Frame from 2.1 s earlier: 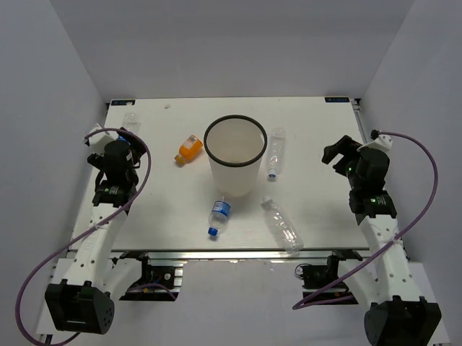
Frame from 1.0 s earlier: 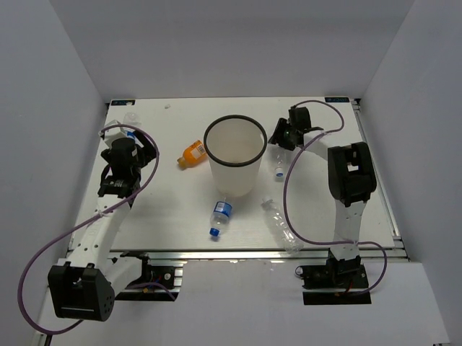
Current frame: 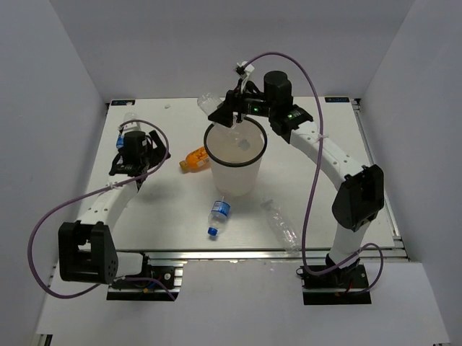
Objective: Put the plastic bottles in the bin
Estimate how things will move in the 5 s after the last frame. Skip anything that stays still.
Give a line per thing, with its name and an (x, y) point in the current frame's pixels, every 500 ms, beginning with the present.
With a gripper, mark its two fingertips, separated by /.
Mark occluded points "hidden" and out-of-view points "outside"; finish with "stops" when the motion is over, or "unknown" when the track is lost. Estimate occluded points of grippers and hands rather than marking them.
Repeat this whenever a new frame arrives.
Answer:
orange bottle: (196, 159) (195, 157) (192, 139) (196, 133) (205, 106) (227, 119) (232, 157) hidden hidden hidden hidden
large clear bottle: (282, 225) (282, 225) (282, 225) (282, 225) (282, 225) (282, 225) (283, 223) (288, 207) (283, 135) (237, 118) (225, 134)
robot's left gripper: (145, 161)/(165, 150) (165, 149)/(185, 147) (186, 146)/(201, 150) (188, 142)/(196, 143) (174, 92)/(184, 92) (221, 142)/(230, 147) (212, 114)/(235, 123) (140, 133)/(160, 121) (149, 157)/(166, 143) (162, 176)/(178, 163) (185, 197)/(206, 191)
robot's right gripper: (208, 116)/(217, 107) (221, 109)/(230, 94) (241, 126)/(249, 108) (249, 131)/(260, 114) (278, 161)/(297, 157) (276, 200)/(294, 198) (272, 205)/(290, 202) (280, 202)/(289, 202) (278, 105)/(290, 102) (225, 109)/(235, 96) (239, 101)/(258, 88)

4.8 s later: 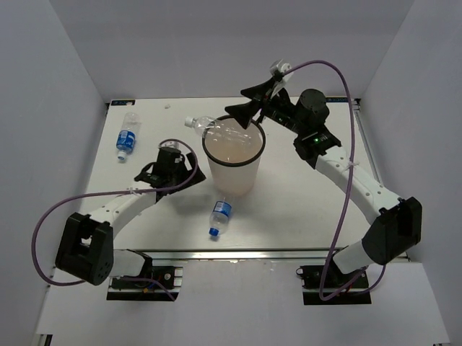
large clear bottle: (223, 133) (228, 135) (230, 136) (230, 136) (230, 136) (230, 136) (230, 135) (234, 133) (237, 133) stops
blue-label bottle with blue cap: (221, 216) (221, 216) (219, 214) (226, 205) (229, 179) (220, 145) (205, 122) (211, 127) (217, 139) (218, 151) (218, 151)
robot's left gripper: (183, 185)/(203, 177) (195, 200)/(215, 197) (211, 213)/(228, 216) (220, 205)/(232, 209) (231, 186)/(242, 193) (219, 137)/(235, 137) (200, 129)/(214, 124) (208, 128)/(222, 124) (205, 129)/(230, 123) (192, 119)/(218, 111) (119, 104)/(143, 94)
robot's right gripper: (226, 106)/(241, 91) (256, 113)/(277, 101) (270, 133)/(292, 125) (277, 135)/(300, 128) (277, 136)/(301, 129) stops

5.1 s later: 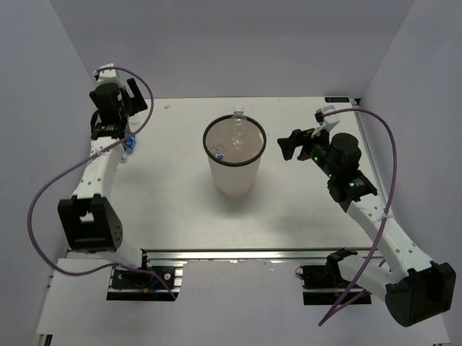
blue-label bottle with white cap: (128, 136) (128, 136) (128, 136) (131, 131) (156, 103) (201, 74) (219, 100) (224, 114) (220, 118) (217, 134) (219, 139)
robot's left gripper: (115, 104)/(139, 97) (119, 113)/(140, 113) (121, 128)/(140, 129) (126, 128)/(138, 128) (157, 77)/(171, 77) (197, 57)/(210, 56) (211, 84)/(224, 85) (220, 96)/(233, 102) (215, 101)/(229, 105) (211, 110)/(232, 114) (208, 94)/(232, 98)
robot's right gripper: (279, 139)/(301, 132) (281, 139)/(303, 134) (280, 141)/(301, 136) (280, 140)/(302, 136) (281, 140)/(303, 135) (285, 144)/(307, 138) stops

